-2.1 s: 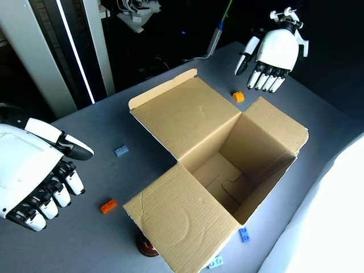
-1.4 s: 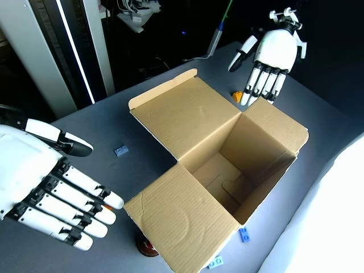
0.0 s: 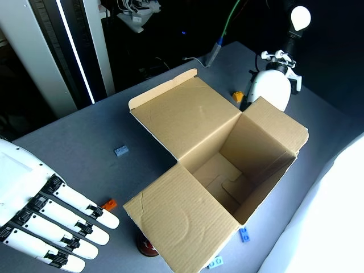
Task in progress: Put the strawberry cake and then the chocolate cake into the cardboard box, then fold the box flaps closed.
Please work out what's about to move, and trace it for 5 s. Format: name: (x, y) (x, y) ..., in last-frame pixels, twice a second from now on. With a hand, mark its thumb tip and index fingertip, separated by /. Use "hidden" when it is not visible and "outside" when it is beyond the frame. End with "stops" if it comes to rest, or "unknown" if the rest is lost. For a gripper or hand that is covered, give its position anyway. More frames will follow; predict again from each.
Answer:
left robot hand: (61, 191)/(117, 224) (63, 189)/(118, 223) (65, 187)/(119, 222) (67, 185)/(120, 222) (67, 186)/(119, 222) (65, 187)/(118, 222) (65, 187)/(120, 222) (65, 186)/(120, 220) stops
right robot hand: (241, 111)/(243, 131) (248, 120)/(249, 140) (250, 124)/(251, 142) (250, 126)/(252, 142) (251, 126)/(253, 141) (252, 127)/(253, 140) (245, 119)/(248, 132) (243, 110)/(248, 121) (249, 102)/(256, 112) (259, 93)/(267, 104) (266, 91)/(273, 101)

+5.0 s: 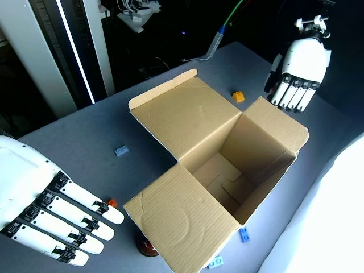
cream and red strawberry cake: (283, 90) (292, 85) (309, 80) (304, 82) (284, 92) (269, 105) (262, 122) (238, 158) (228, 181) (229, 192) (230, 191)
left robot hand: (68, 185)/(122, 220) (70, 185)/(122, 220) (71, 185)/(121, 220) (66, 191)/(118, 230) (63, 206)/(111, 253) (61, 218)/(107, 269) (59, 224)/(108, 272) (63, 225)/(114, 272) (74, 223)/(123, 272) (89, 220)/(132, 272) (113, 221)/(155, 272)
right robot hand: (266, 91)/(273, 101) (273, 87)/(280, 96) (285, 87)/(293, 92) (279, 91)/(284, 96) (259, 97)/(258, 106) (244, 106)/(238, 119) (236, 122)/(230, 137) (231, 125)/(222, 159) (237, 120)/(236, 165) (252, 111)/(266, 160) (267, 99)/(288, 142)

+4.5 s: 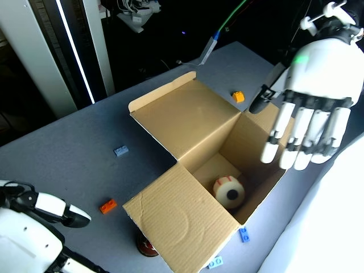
brown chocolate cake: (150, 243) (150, 243) (150, 243) hidden hidden hidden hidden (142, 239) (125, 263) (142, 262) (196, 218)
left robot hand: (89, 220)/(132, 272) (113, 221)/(155, 272) (138, 222)/(178, 272) (144, 222)/(176, 266) (149, 222)/(174, 258) (150, 224)/(169, 251) (146, 226)/(163, 250) (140, 225)/(155, 250) (118, 254)/(130, 268) (133, 255)/(147, 264) (194, 191)/(219, 217)
right robot hand: (252, 111)/(266, 160) (267, 99)/(288, 142) (283, 87)/(311, 124) (264, 83)/(285, 115) (248, 79)/(264, 108) (244, 79)/(255, 107) (236, 77)/(241, 109) (235, 77)/(240, 109) (234, 77)/(241, 110) (235, 77)/(241, 110) (231, 78)/(239, 109)

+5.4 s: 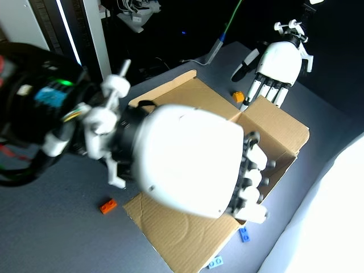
cardboard box: (216, 168) (216, 168) (216, 168) (216, 168) (217, 167) (215, 168) (213, 169) (213, 169) (213, 168) (214, 161) (214, 157)
left robot hand: (223, 155)/(254, 165) (223, 156)/(252, 165) (226, 152)/(258, 161) (226, 143)/(287, 159) (150, 199)/(188, 272) (119, 202)/(150, 270) (111, 191)/(139, 247) (126, 179)/(153, 226) (147, 175)/(179, 232) (167, 162)/(212, 219) (182, 147)/(231, 199)
right robot hand: (233, 80)/(242, 111) (237, 85)/(249, 114) (237, 86)/(249, 115) (238, 87)/(255, 115) (260, 85)/(288, 118) (246, 79)/(271, 115) (231, 81)/(250, 121) (220, 93)/(232, 134) (222, 96)/(236, 137) (236, 93)/(257, 136) (253, 88)/(277, 127)

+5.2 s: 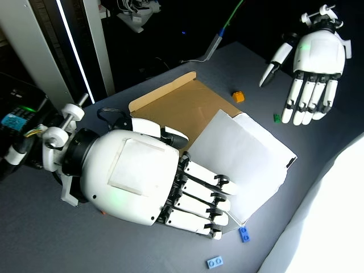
cardboard box: (214, 156) (214, 157) (214, 157) (214, 156) (214, 156) (214, 156) (214, 156) (221, 160) (230, 165) (238, 171) (236, 174)
left robot hand: (187, 140)/(236, 189) (186, 140)/(235, 186) (185, 139)/(234, 183) (176, 147)/(223, 199) (123, 177)/(151, 250) (103, 187)/(122, 263) (99, 191)/(118, 266) (99, 190)/(119, 265) (100, 189)/(120, 264) (101, 188)/(121, 262) (101, 188)/(121, 261)
right robot hand: (261, 85)/(285, 121) (240, 76)/(255, 111) (221, 67)/(227, 102) (209, 63)/(212, 97) (193, 56)/(195, 86) (186, 59)/(187, 88) (173, 55)/(171, 86) (181, 56)/(183, 92) (195, 59)/(203, 100) (210, 63)/(224, 108) (219, 90)/(238, 142)

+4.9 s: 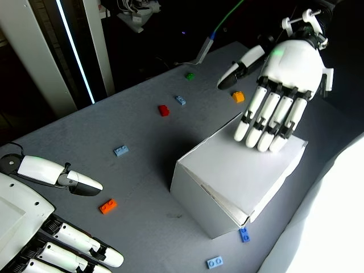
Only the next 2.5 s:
left robot hand: (101, 188)/(121, 261) (102, 188)/(123, 260) (100, 189)/(120, 261) (100, 188)/(114, 255) (101, 189)/(89, 232) (101, 191)/(81, 231)
right robot hand: (219, 87)/(238, 139) (221, 104)/(239, 155) (225, 98)/(245, 150) (233, 70)/(256, 115) (233, 51)/(252, 83) (229, 46)/(248, 65)

